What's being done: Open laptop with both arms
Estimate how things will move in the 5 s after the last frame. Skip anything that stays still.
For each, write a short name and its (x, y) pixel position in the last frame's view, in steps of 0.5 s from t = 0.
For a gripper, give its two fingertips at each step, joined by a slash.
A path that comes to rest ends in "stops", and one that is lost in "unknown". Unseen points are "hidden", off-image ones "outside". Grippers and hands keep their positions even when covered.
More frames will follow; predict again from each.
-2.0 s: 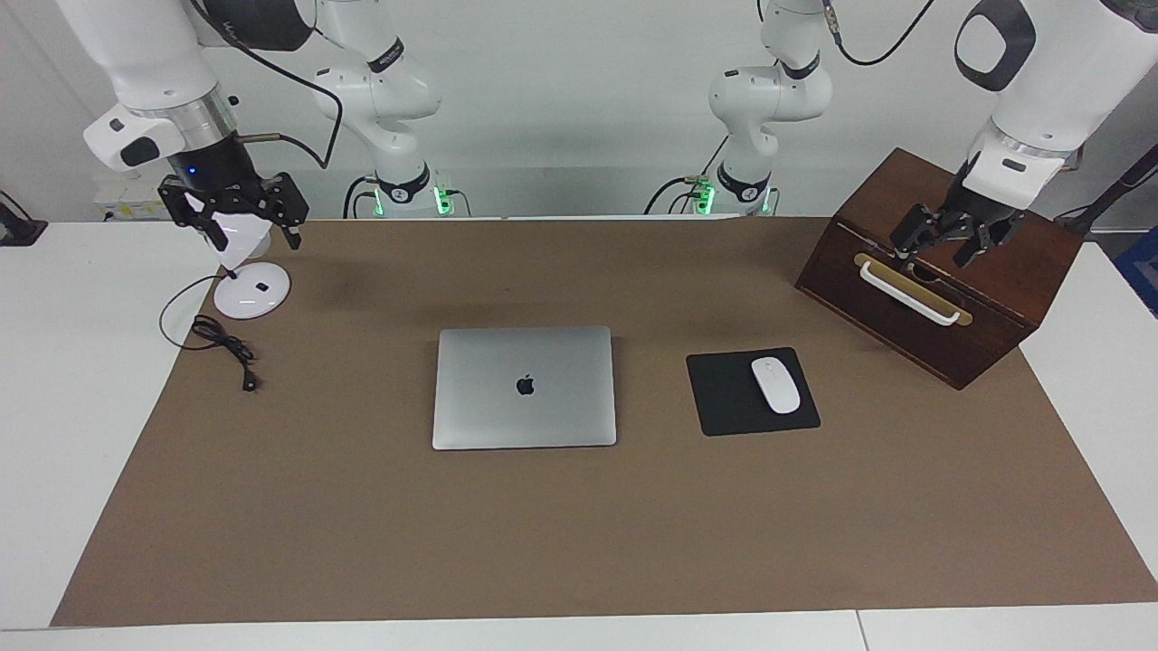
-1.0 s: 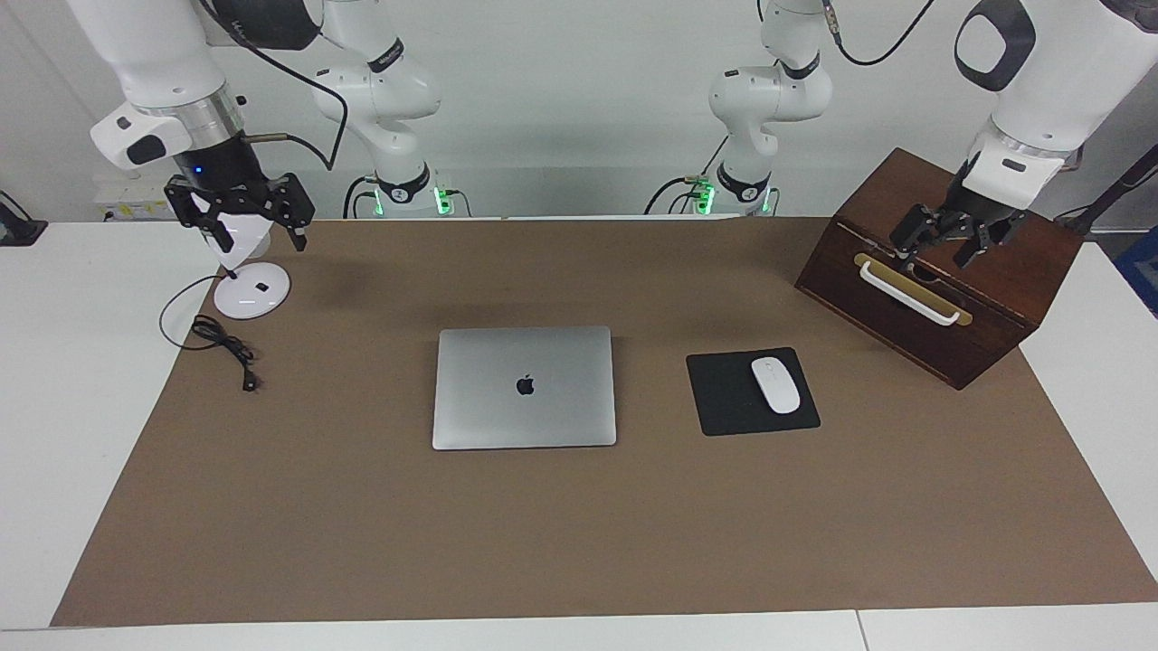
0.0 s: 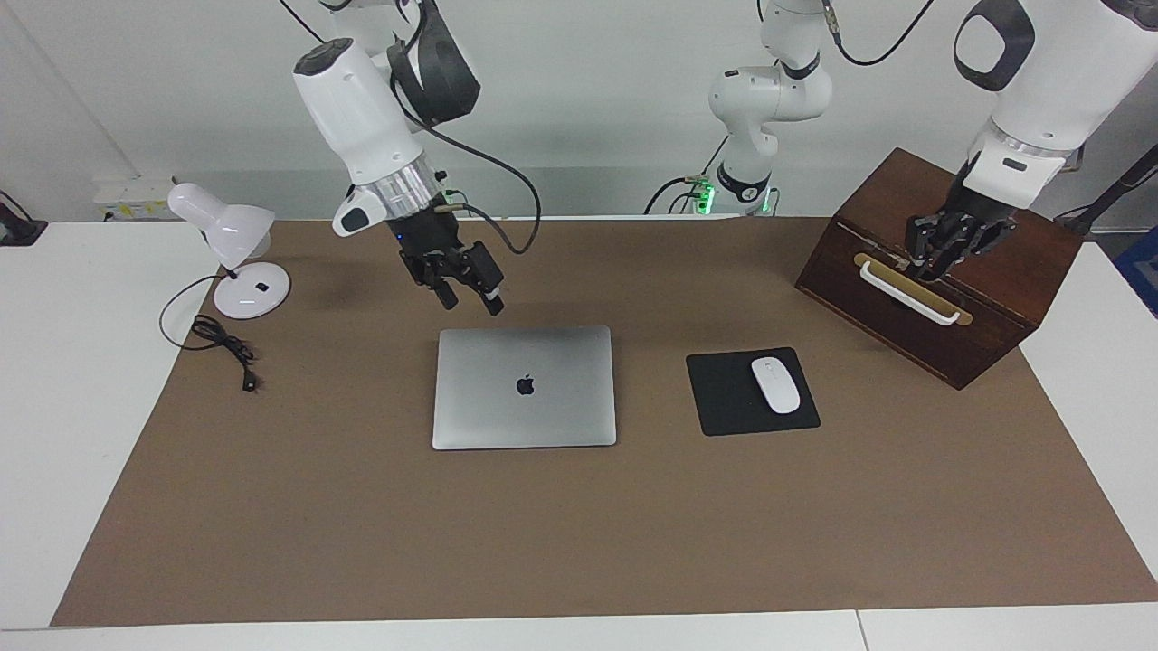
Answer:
robot's left gripper: (915, 273)/(940, 271) (934, 280)/(935, 280) (929, 295)/(929, 295) (883, 323)/(884, 323) (800, 326)/(800, 326) (730, 328)/(731, 328) (667, 327)/(668, 327) (632, 322)/(633, 322) (620, 325)/(620, 325) (610, 336)/(610, 336) (607, 342)/(608, 342)
robot's right gripper: (452, 307)/(494, 311) (484, 313)/(515, 325) (498, 285)/(527, 296) (500, 271)/(527, 283) (498, 281)/(515, 294) (493, 288)/(502, 298) (485, 290)/(493, 298) (483, 287)/(491, 294) (483, 288)/(492, 295) (483, 296)/(492, 307) (485, 306)/(496, 318)

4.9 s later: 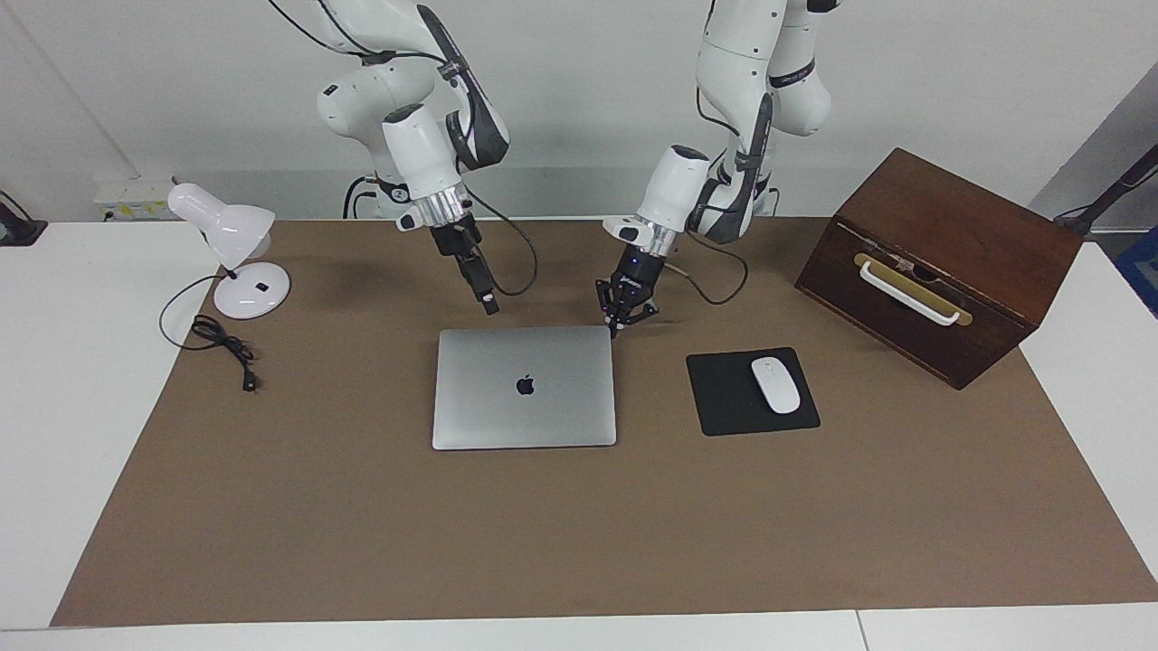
robot's right gripper: (485, 303)/(495, 315) (487, 313)/(498, 325) (490, 323)/(502, 336) (490, 330)/(502, 343) (492, 329)/(505, 342) (503, 323)/(516, 335) (498, 327)/(512, 341) (504, 334)/(518, 346) (511, 343)/(525, 354) (513, 358)/(527, 368) (513, 376)/(531, 388)

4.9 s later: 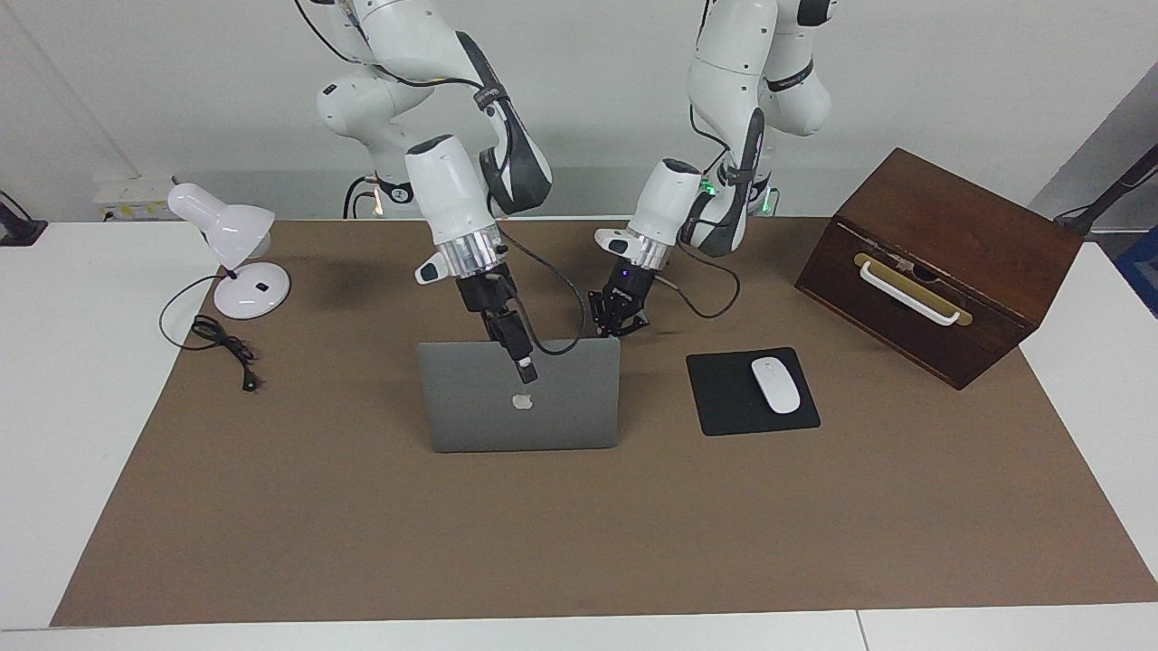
robot's left gripper: (600, 350)/(600, 350) (600, 350)/(600, 350) (600, 350)/(600, 350) (600, 350)/(600, 350) (600, 352)/(601, 353) (602, 361)/(602, 361) (613, 366)/(613, 366) (641, 359)/(641, 359) (681, 337)/(682, 337) (731, 310)/(769, 317) (813, 298)/(868, 299)
robot's right gripper: (514, 373)/(530, 386) (512, 393)/(530, 407) (515, 414)/(532, 429) (516, 420)/(534, 435) (517, 391)/(536, 408) (504, 338)/(519, 357) (442, 327)/(468, 341) (330, 348)/(372, 351) (281, 340)/(338, 338) (247, 289)/(311, 289) (224, 226)/(290, 228)

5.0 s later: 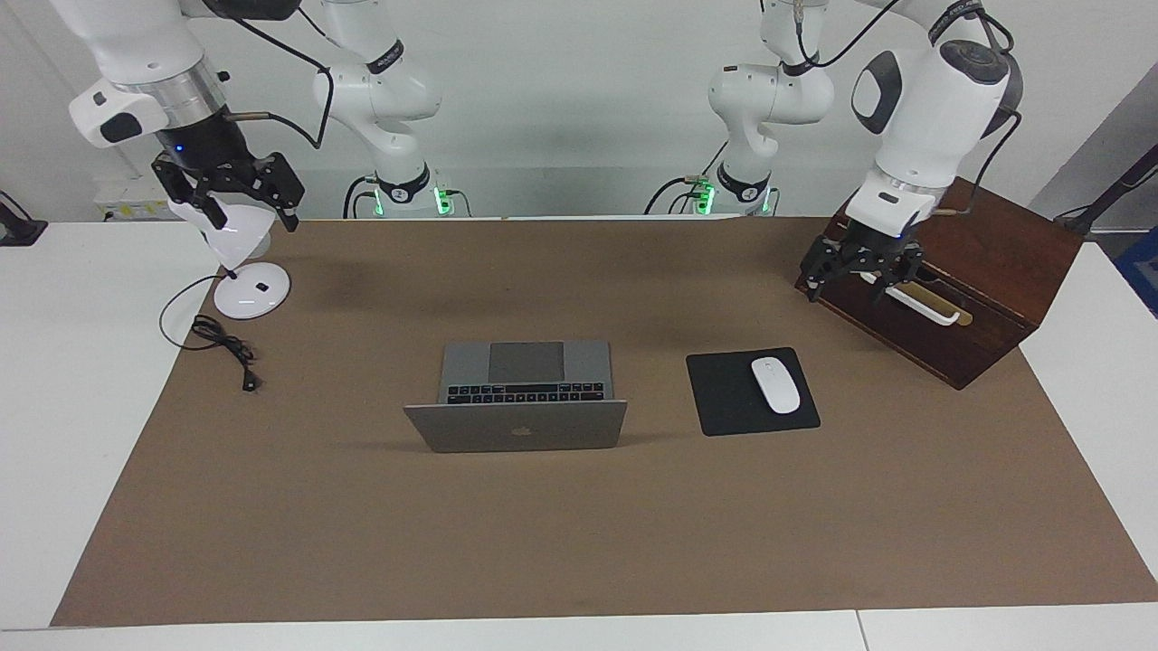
robot's left gripper: (817, 298)/(872, 299) (879, 295)/(932, 290) (894, 250)/(950, 245) (888, 239)/(944, 234) (870, 260)/(926, 256) (883, 260)/(939, 255) stops

